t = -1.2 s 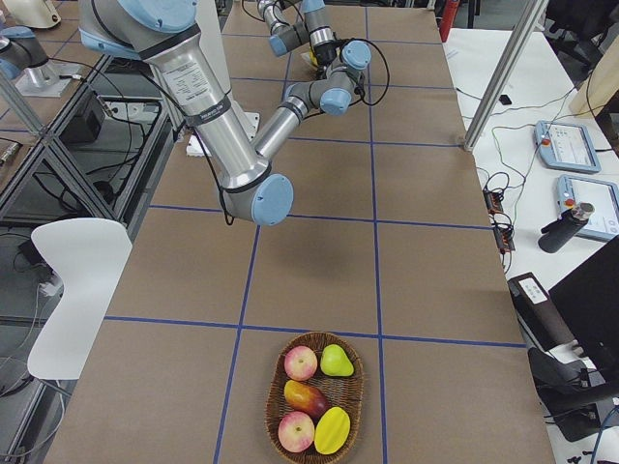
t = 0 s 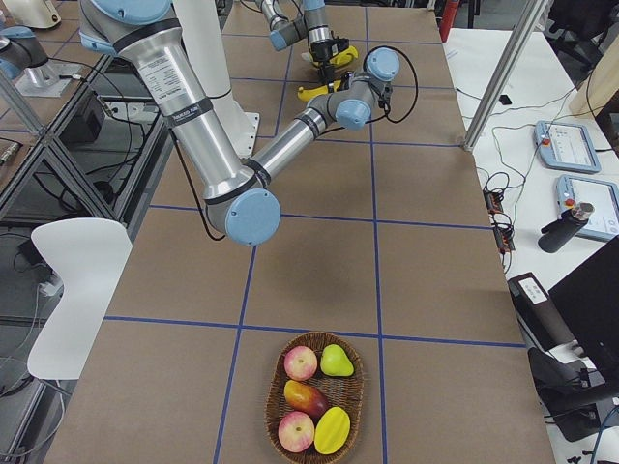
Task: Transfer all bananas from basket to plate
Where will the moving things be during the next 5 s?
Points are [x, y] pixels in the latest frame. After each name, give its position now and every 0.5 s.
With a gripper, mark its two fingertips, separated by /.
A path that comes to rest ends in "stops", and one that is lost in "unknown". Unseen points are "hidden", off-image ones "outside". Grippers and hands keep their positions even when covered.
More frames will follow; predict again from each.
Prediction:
yellow banana: [321, 92] [325, 77] [328, 63] [335, 58] stops
robot's left gripper: [327, 94]/[330, 93] [325, 79]/[326, 79] [334, 65]/[335, 66] [342, 59]/[343, 60] stops
robot's right gripper: [338, 91]/[338, 117] [346, 103]/[345, 128] [350, 109]/[349, 134] [351, 113]/[350, 138] [352, 116]/[351, 141] [352, 119]/[350, 143] [353, 120]/[351, 144] stops

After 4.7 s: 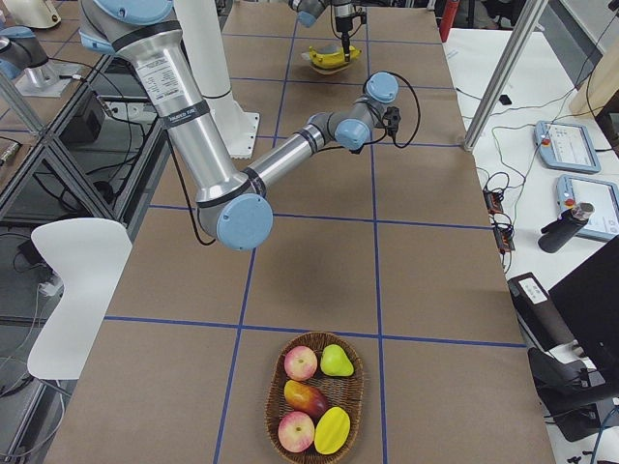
robot's left gripper: [346, 58]/[346, 61] [344, 57]/[344, 60] [344, 56]/[344, 60] [345, 52]/[345, 57] [355, 35]/[357, 38] [366, 6]/[366, 13] outside outside stops
robot's right gripper: [353, 125]/[351, 149] [353, 125]/[351, 149] [353, 126]/[352, 149] [355, 126]/[354, 150] [371, 147]/[372, 172] [387, 203]/[393, 229] [387, 262]/[393, 293] [374, 284]/[376, 318] [365, 289]/[365, 323] [355, 297]/[353, 331] [354, 297]/[352, 331]

